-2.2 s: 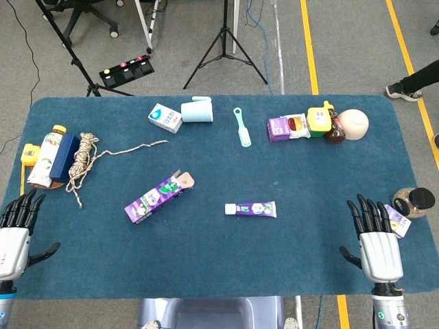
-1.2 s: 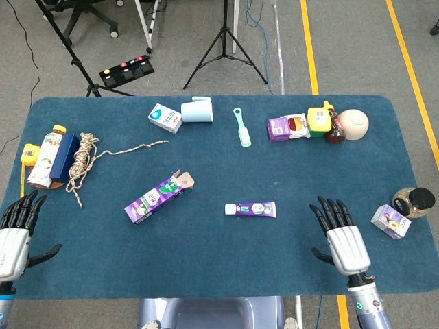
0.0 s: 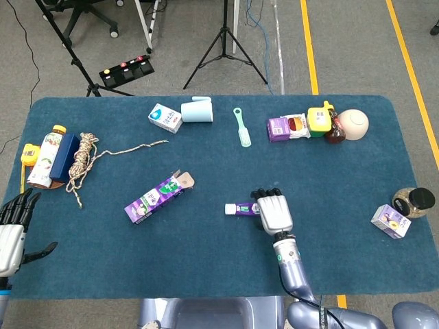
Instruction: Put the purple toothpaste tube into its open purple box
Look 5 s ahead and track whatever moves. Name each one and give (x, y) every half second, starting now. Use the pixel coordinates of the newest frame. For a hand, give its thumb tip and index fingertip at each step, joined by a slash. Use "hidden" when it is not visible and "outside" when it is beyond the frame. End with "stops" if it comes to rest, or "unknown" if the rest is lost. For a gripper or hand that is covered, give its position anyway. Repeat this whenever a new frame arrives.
purple toothpaste tube: (250, 209) (250, 208) (250, 208) (251, 208) (258, 206) (266, 201) (270, 198) (271, 198) (272, 199) (271, 202) (266, 204)
open purple toothpaste box: (158, 198) (158, 198) (158, 198) (158, 198) (158, 198) (158, 198) (159, 197) (159, 194) (158, 188) (161, 189) (174, 192)
left robot hand: (57, 243)/(40, 193) (57, 242)/(40, 192) (56, 241)/(40, 192) (63, 237)/(48, 188) (94, 222)/(84, 174) (135, 214)/(131, 165) (151, 214)/(147, 168) (151, 210)/(149, 170) (147, 205)/(149, 171) (148, 204)/(150, 177) (156, 206)/(163, 178)
right robot hand: (259, 224)/(252, 195) (258, 218)/(254, 193) (256, 218)/(251, 195) (257, 218)/(251, 195) (264, 215)/(257, 193) (273, 210)/(267, 187) (276, 207)/(271, 184) (278, 207)/(272, 183) (279, 207)/(274, 184) (278, 211)/(272, 188) (274, 213)/(266, 190)

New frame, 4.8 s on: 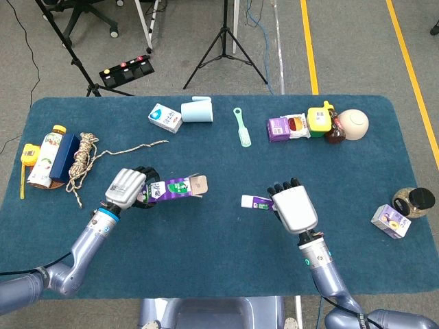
purple toothpaste tube: (268, 204) (261, 205) (260, 206) (257, 206) (252, 206) (246, 208) hidden hidden hidden hidden hidden
open purple toothpaste box: (169, 190) (183, 197) (191, 200) (201, 203) (209, 205) (215, 206) (222, 208) (223, 207) (224, 202) (216, 200) (202, 198)
left robot hand: (152, 205)/(158, 176) (164, 208)/(173, 180) (171, 211)/(181, 183) (181, 214)/(191, 186) (190, 216)/(199, 188) (197, 217)/(206, 190) (205, 220)/(214, 193) (212, 220)/(219, 194) (216, 219)/(221, 191) (202, 214)/(209, 187) (186, 208)/(196, 182)
right robot hand: (276, 212)/(269, 190) (270, 213)/(261, 190) (269, 214)/(259, 191) (265, 214)/(256, 190) (261, 214)/(253, 191) (255, 216)/(247, 194) (249, 218)/(242, 196) (246, 216)/(235, 191) (261, 213)/(242, 165) (300, 198)/(286, 144) (315, 183)/(310, 141)

